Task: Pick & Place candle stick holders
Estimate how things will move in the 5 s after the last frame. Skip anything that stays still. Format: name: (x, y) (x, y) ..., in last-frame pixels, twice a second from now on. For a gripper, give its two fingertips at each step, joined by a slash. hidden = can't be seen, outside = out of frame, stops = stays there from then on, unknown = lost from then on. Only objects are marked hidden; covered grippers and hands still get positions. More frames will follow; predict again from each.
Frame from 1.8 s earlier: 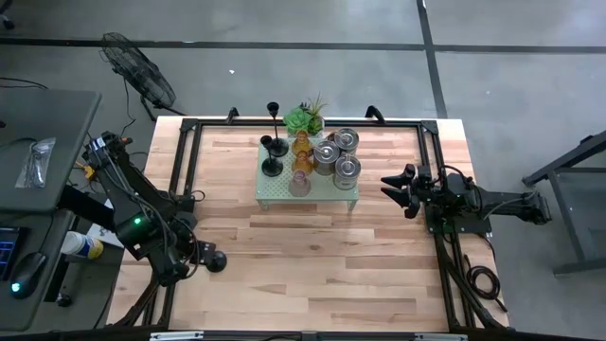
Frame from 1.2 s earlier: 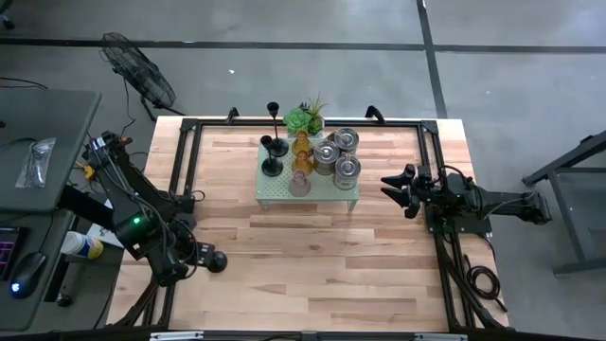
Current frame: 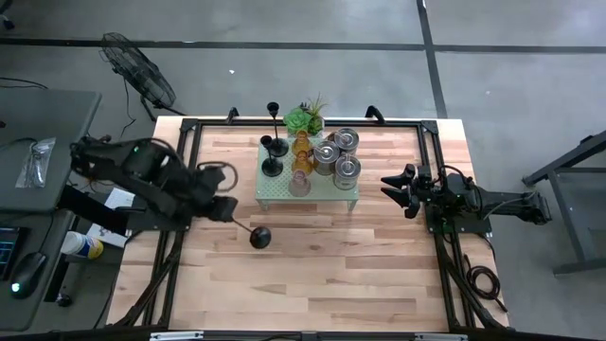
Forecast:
black candlestick holder: (245, 228) (259, 207) (269, 196) (271, 182) (268, 176) (264, 179) (252, 199) (240, 218) (244, 224) (247, 228) (247, 228)
robot's left gripper: (225, 218)/(231, 220) (232, 195)/(238, 198) (253, 185)/(259, 188) (250, 171)/(256, 174) (246, 159)/(252, 161) (241, 160)/(246, 162) (229, 205)/(231, 212) (229, 212)/(229, 220) (239, 220)/(238, 229) stops

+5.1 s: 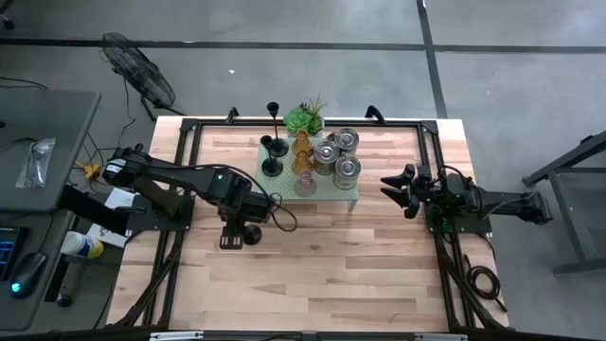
robot's left gripper: (240, 219)/(239, 232) (233, 204)/(235, 225) (219, 207)/(225, 225) (226, 210)/(232, 228) (236, 207)/(241, 226) (243, 209)/(246, 229) (244, 211)/(246, 224) (247, 214)/(249, 225) stops

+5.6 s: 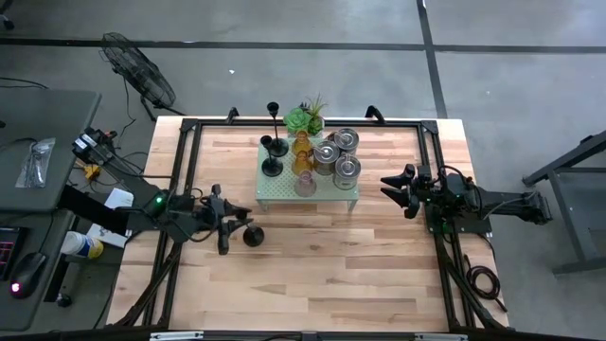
black candlestick holder: (249, 228) (253, 209) (258, 189) (270, 180) (273, 176) stops
robot's left gripper: (252, 212)/(253, 219) (247, 197)/(248, 205) (263, 174)/(265, 181) (281, 161)/(283, 168) (284, 158)/(286, 165) (284, 157)/(286, 164) (287, 158)/(290, 165) (285, 155)/(288, 162) (285, 155)/(288, 161) (285, 155)/(288, 161) (280, 153)/(285, 164)

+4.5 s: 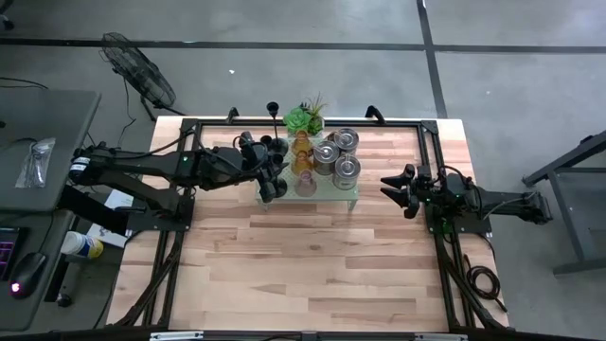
black candlestick holder: (274, 176) (274, 176) (274, 176) (273, 176) (272, 176) (268, 180) (278, 206) (291, 229) (302, 244) (311, 257) (320, 270)
pink glass vase: (305, 184) (305, 184) (305, 184) (305, 184) (305, 184) (307, 183) (315, 181) stops
robot's left gripper: (285, 155)/(288, 161) (280, 153)/(285, 164) (279, 150)/(287, 166) (275, 140)/(285, 159) (268, 154)/(272, 167) (251, 179)/(251, 180) (236, 190)/(236, 191) (232, 184)/(232, 185) (238, 209)/(238, 210) (249, 211)/(248, 212) (274, 218)/(274, 220)

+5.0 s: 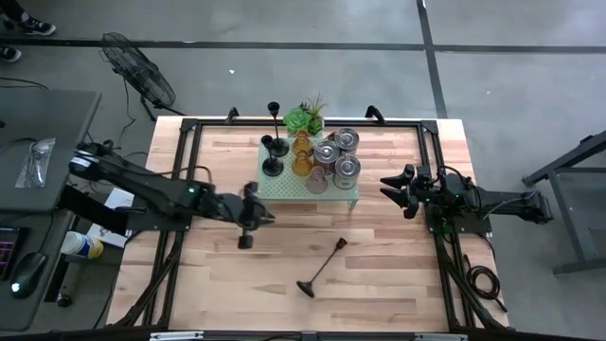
black candlestick holder: (320, 270) (330, 276) (334, 278) (332, 276) (328, 272) (325, 268) (321, 264) (320, 258) (320, 246) (299, 228) (279, 210)
robot's left gripper: (274, 218)/(274, 220) (307, 217)/(312, 229) (325, 244)/(334, 253) (331, 262)/(340, 271) (317, 260)/(326, 271) (305, 253)/(312, 265) (299, 258)/(301, 262) (303, 262)/(304, 262) (313, 250)/(313, 250) (301, 225)/(301, 225) (285, 210)/(285, 211)

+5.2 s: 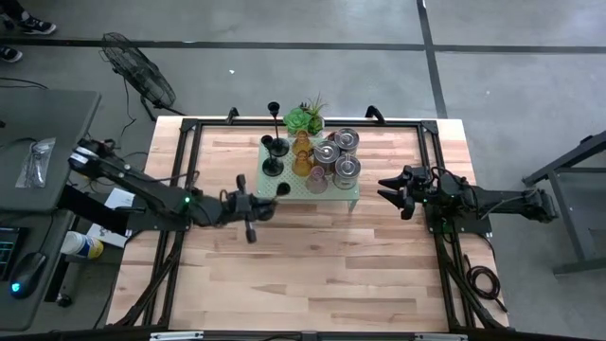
black candlestick holder: (271, 203) (262, 191) (258, 185) (262, 181) (268, 179) stops
robot's left gripper: (278, 204)/(278, 204) (271, 199)/(271, 199) (268, 185)/(268, 185) (273, 182)/(273, 182) (279, 183)/(279, 183) (281, 180)/(281, 180) (281, 180)/(281, 180) (281, 178)/(281, 178) (281, 179)/(282, 179) (280, 174)/(282, 180) (280, 173)/(281, 181)

